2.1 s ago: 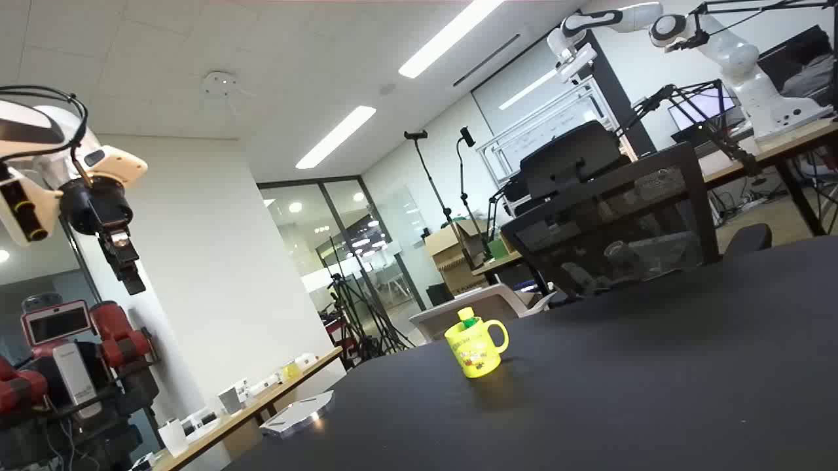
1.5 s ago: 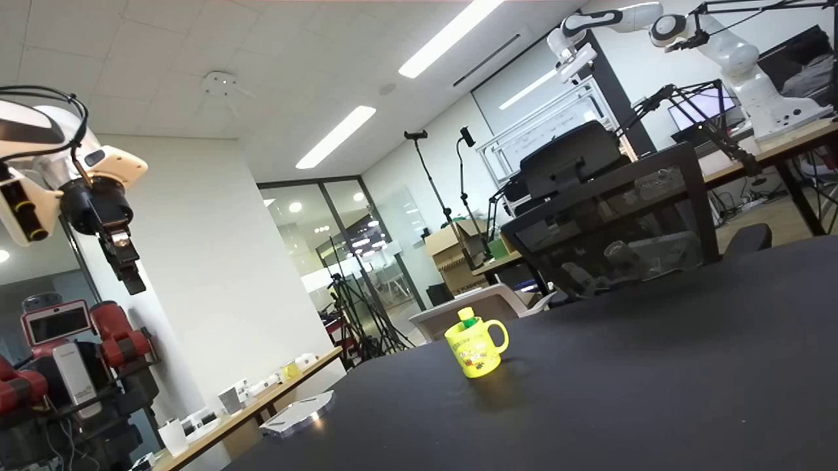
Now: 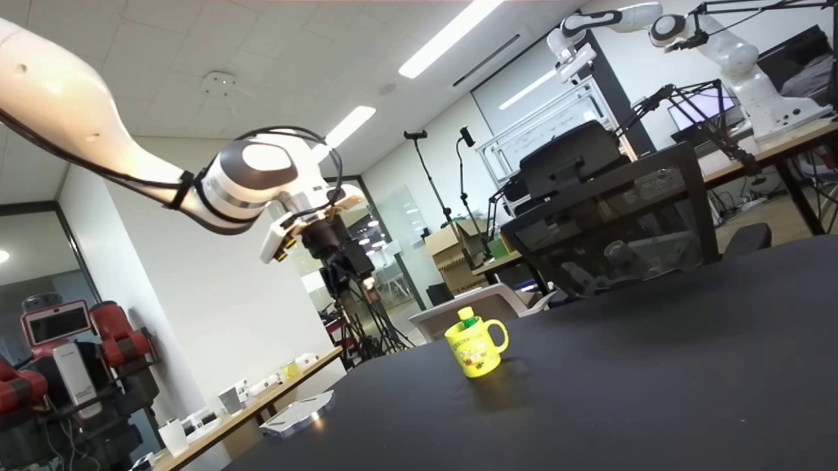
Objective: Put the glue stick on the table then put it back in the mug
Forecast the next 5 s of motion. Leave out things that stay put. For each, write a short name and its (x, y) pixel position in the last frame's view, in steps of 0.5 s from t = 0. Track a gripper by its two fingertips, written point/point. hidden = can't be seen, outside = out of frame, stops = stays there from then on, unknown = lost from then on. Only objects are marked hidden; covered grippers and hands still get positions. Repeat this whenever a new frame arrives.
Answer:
gripper: (374, 303)/(355, 314) (421, 296)/(399, 302) (423, 289)/(401, 297) (435, 283)/(411, 291) (459, 275)/(434, 282) (478, 287)/(453, 290) (478, 305)/(454, 306) (472, 318)/(450, 317) (471, 317)/(460, 317) stops

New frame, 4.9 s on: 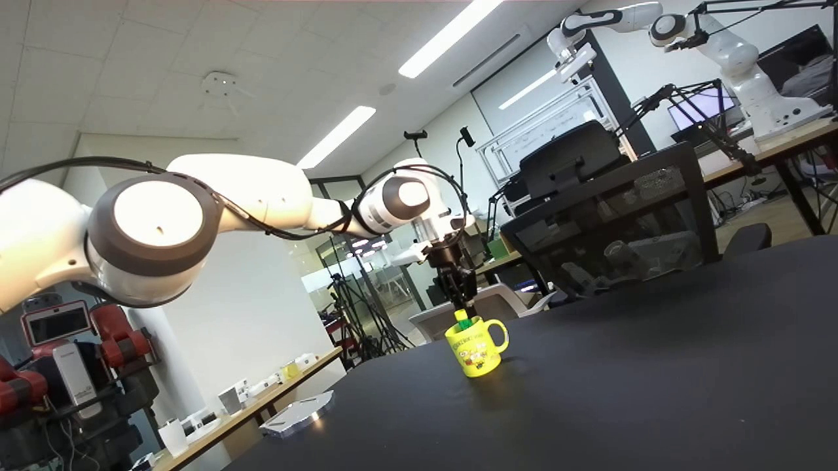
green and yellow glue stick: (470, 334) (464, 315) (445, 297) (428, 294) (416, 322) (403, 349) (386, 383) (374, 405) (368, 414) stops
gripper: (473, 318)/(465, 318) (466, 302)/(458, 302) (443, 267)/(436, 269) (430, 274)/(422, 276) (419, 301)/(411, 303) (405, 327)/(397, 329) (388, 357)/(379, 358) (374, 381)/(365, 382) (366, 388)/(357, 388) (366, 391)/(356, 391) (370, 387)/(349, 387)

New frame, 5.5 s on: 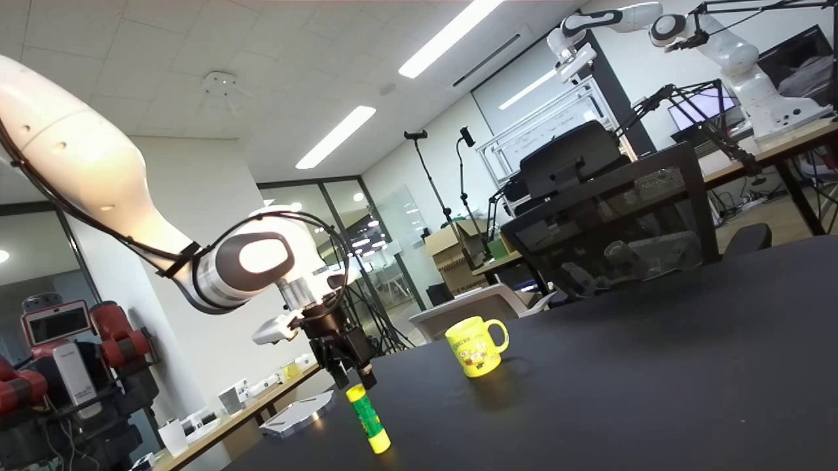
green and yellow glue stick: (368, 419) (368, 419) (368, 419) (368, 419) (368, 419) (368, 419) (371, 416) (390, 395) (398, 371) (407, 347) (421, 326)
gripper: (371, 386)/(346, 385) (370, 387)/(345, 387) (370, 391)/(345, 391) (371, 392)/(345, 392) (375, 402)/(351, 402) (374, 414)/(362, 414) (375, 414)/(366, 413) (395, 389)/(386, 388) (414, 338)/(405, 339) (417, 328)/(408, 329) (423, 323)/(413, 325)

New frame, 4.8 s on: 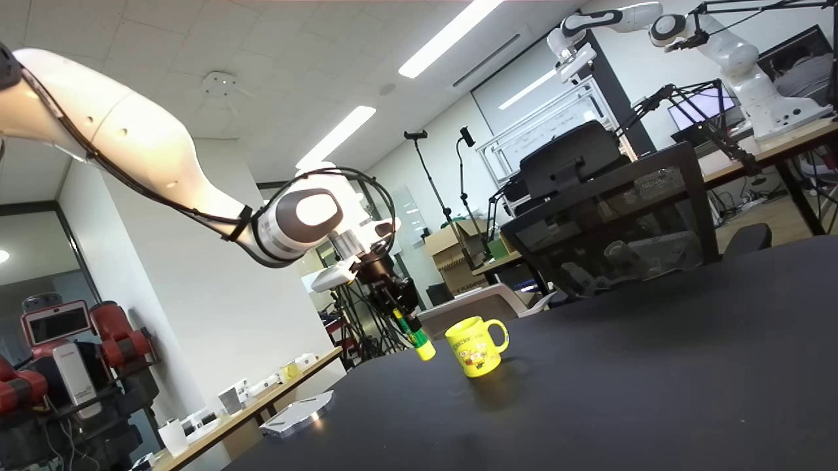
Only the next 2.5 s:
green and yellow glue stick: (412, 332) (434, 316) (450, 313) (462, 317) (466, 322) (469, 327)
gripper: (418, 329)/(408, 331) (438, 311)/(428, 312) (453, 298)/(443, 300) (466, 311)/(456, 313) (473, 316)/(462, 317) (475, 322)/(465, 323)

